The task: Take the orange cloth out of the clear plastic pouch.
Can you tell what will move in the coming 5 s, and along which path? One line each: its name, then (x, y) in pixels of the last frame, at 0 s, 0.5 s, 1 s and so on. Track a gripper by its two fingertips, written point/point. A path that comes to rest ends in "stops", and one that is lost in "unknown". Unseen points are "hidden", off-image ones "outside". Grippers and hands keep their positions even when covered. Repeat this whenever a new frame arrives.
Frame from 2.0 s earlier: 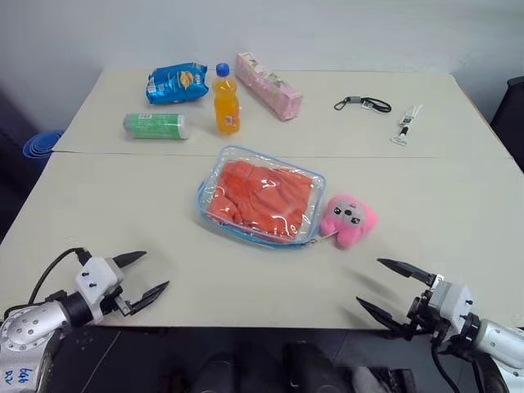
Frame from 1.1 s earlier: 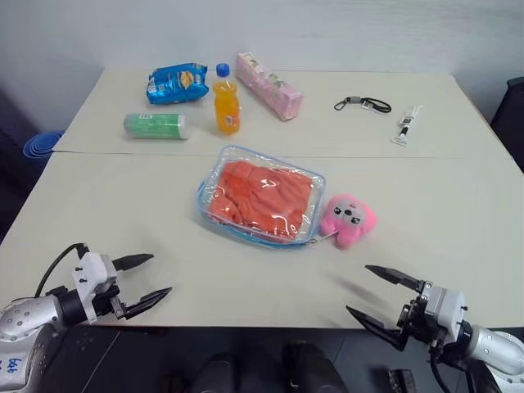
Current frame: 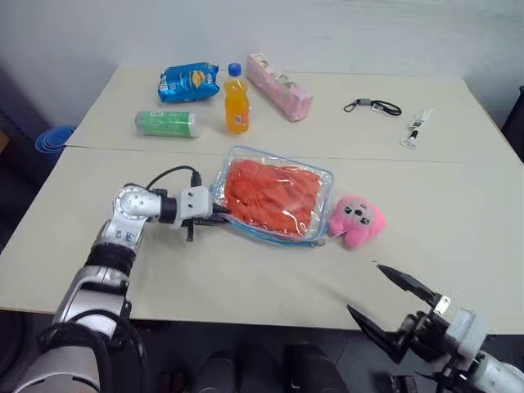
clear plastic pouch with blue trim: (272, 197) (310, 212) (311, 214) (312, 215) (312, 215) (309, 215) (309, 215) (309, 215) (306, 214) (305, 213) (308, 211)
orange cloth: (272, 197) (305, 211) (306, 214) (308, 214) (309, 214) (306, 214) (306, 214) (306, 214) (304, 213) stops
pink plush keychain: (357, 221) (395, 224) (396, 227) (400, 230) (400, 236) (386, 235) (332, 269) (332, 273) (330, 271) (330, 271) (293, 263)
left gripper: (231, 211)/(230, 221) (274, 239)/(276, 246) (280, 237)/(286, 260) (266, 236)/(268, 262) (269, 242)/(271, 268) (280, 243)/(282, 269) (278, 241)/(281, 264) (255, 246)/(253, 275) (264, 238)/(256, 285) (300, 233)/(299, 277) (287, 236)/(287, 266)
right gripper: (377, 265)/(346, 305) (401, 277)/(367, 314) (436, 247)/(401, 270) (426, 213)/(403, 219) (406, 215)/(393, 221) (395, 215)/(381, 228) (323, 248)/(319, 272) (387, 223)/(382, 271) (356, 229)/(357, 255) (355, 235)/(358, 243) (356, 238)/(360, 243)

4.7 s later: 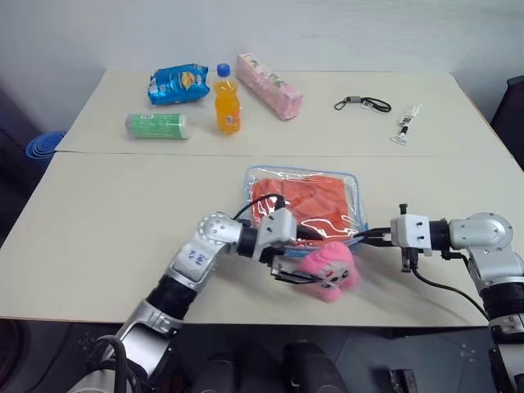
clear plastic pouch with blue trim: (304, 212) (311, 210) (316, 208) (317, 209) (321, 210) (323, 210) (323, 210) (323, 210) (318, 213) (317, 213) (322, 211)
orange cloth: (300, 210) (309, 208) (315, 208) (316, 208) (319, 210) (320, 211) (320, 211) stops
pink plush keychain: (329, 271) (269, 258) (212, 235) (196, 221) (203, 221) (208, 220) (210, 218) (212, 217) (209, 217) stops
left gripper: (325, 238)/(323, 280) (262, 235)/(264, 257) (202, 220)/(206, 229) (184, 205)/(190, 221) (232, 203)/(234, 237) (267, 207)/(266, 240) (275, 214)/(275, 235) (283, 221)/(284, 229) (274, 233)/(273, 248) (269, 231)/(263, 248) (272, 221)/(269, 230)
right gripper: (353, 236)/(357, 241) (358, 239)/(363, 244) (363, 241)/(367, 246) (366, 232)/(366, 248) (386, 248)/(375, 287) (383, 258)/(367, 304) (358, 250)/(343, 291) (333, 241)/(319, 279) (371, 254)/(354, 297) (393, 254)/(374, 299) (376, 253)/(358, 299)

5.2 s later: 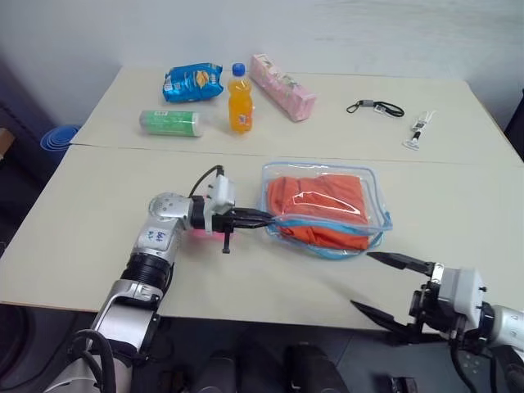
clear plastic pouch with blue trim: (324, 210) (320, 207) (314, 205) (310, 203) (307, 201) (308, 200) (319, 201) (309, 204) (296, 201) (286, 201) (279, 203)
orange cloth: (317, 210) (313, 207) (308, 205) (303, 204) (300, 202) (300, 210) (324, 257) (369, 268) (414, 239) (437, 235) (443, 238)
pink plush keychain: (207, 217) (207, 217) (206, 217) (209, 216) (209, 216) (208, 216) (203, 215) (198, 216) (196, 218) (186, 219) (172, 216)
left gripper: (274, 216)/(274, 221) (272, 218)/(272, 224) (268, 222)/(269, 228) (266, 226)/(267, 232) (266, 226)/(267, 232) (267, 221)/(268, 226) (263, 203)/(264, 207) (253, 206)/(254, 210) (245, 213)/(246, 217) (226, 222)/(228, 232) (190, 240)/(194, 263)
right gripper: (366, 254)/(350, 300) (340, 234)/(320, 271) (325, 224)/(307, 255) (316, 218)/(307, 243) (300, 212)/(293, 226) (297, 219)/(293, 226) (332, 258)/(326, 268) (397, 259)/(395, 266) (427, 250)/(425, 255) (439, 253)/(435, 269) (428, 256)/(422, 299)

